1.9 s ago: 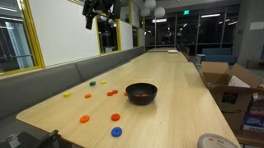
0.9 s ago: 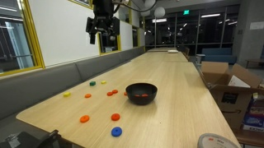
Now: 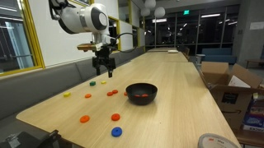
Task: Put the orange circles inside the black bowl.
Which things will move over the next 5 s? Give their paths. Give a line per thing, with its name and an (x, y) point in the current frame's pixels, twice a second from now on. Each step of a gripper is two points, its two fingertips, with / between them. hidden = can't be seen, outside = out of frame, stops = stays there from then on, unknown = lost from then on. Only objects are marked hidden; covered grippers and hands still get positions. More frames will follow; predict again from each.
orange-red disc: (115, 92) (115, 92) (115, 92) (115, 92) (115, 92) (115, 92) (115, 91) (118, 87) (127, 78) (133, 83) (138, 96)
gripper: (111, 77)/(99, 76) (115, 86)/(106, 83) (118, 91)/(110, 88) (117, 93)/(110, 90) (119, 92)/(112, 88) (119, 93)/(112, 89) (118, 92)/(115, 90) (121, 88)/(118, 86) (131, 78)/(128, 77) (137, 83)/(134, 82) (133, 84)/(127, 82)

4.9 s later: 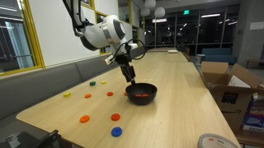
orange-red disc: (110, 94) (110, 94) (110, 94) (110, 94) (110, 94) (110, 94) (110, 94) (110, 94) (110, 94) (113, 92) (123, 86)
gripper: (134, 84)/(129, 82) (118, 83)/(110, 81) (110, 86)/(99, 83) (115, 90)/(104, 87) (116, 92)/(105, 89) (116, 95)/(106, 93) (115, 95)/(106, 92) (115, 94)/(106, 91) (113, 97)/(105, 93) (113, 96)/(109, 94) (122, 86)/(119, 84)

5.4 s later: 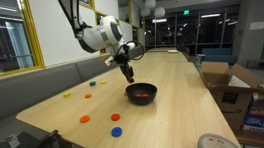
orange-red disc: (131, 81) (132, 87) (133, 93) stops
orange disc: (88, 96) (88, 96) (88, 96) (88, 96) (88, 96) (88, 96) (88, 96) (88, 96) (88, 96) (99, 90) (116, 82)
gripper: (132, 82)/(130, 81) (134, 87)/(132, 86) (123, 85)/(116, 84) (105, 85)/(96, 84) (96, 90)/(83, 90) (95, 94)/(82, 93) (96, 94)/(84, 92) (94, 96)/(82, 95) (93, 97)/(86, 96) (97, 94)/(92, 93) (118, 81)/(114, 81)

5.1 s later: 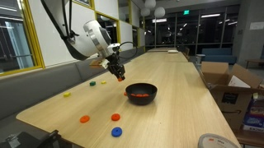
orange disc: (120, 79) (131, 80) (134, 89) (137, 95) (139, 95) stops
gripper: (124, 79)/(119, 79) (135, 79)/(131, 78) (138, 84)/(134, 83) (137, 82)/(130, 80) (124, 80)/(115, 78) (119, 84)/(107, 83) (140, 75)/(126, 76) (144, 74)/(130, 76) (143, 78)/(130, 79) (142, 81)/(129, 80) (137, 84)/(126, 83)

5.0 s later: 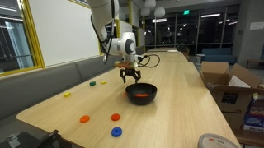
gripper: (137, 84)/(126, 83) (137, 88)/(127, 86) (137, 88)/(127, 87) (133, 88)/(123, 86) (135, 89)/(127, 85) (135, 90)/(126, 87) (134, 89)/(125, 86) (136, 88)/(126, 85) (136, 88)/(126, 85) (135, 89)/(126, 86) (134, 89)/(129, 88)

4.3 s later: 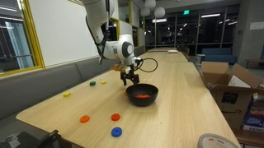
orange disc: hidden hidden hidden (130, 84) (131, 80) (132, 83) (135, 92) (137, 95) stops
gripper: (135, 89)/(126, 86) (135, 89)/(127, 87) (133, 89)/(129, 88) (134, 85)/(130, 83) (135, 80)/(130, 80) (137, 82)/(132, 82) (139, 87)/(132, 87) (139, 87)/(128, 87) (126, 78)/(111, 79) (109, 62)/(90, 63) (103, 49)/(81, 51)

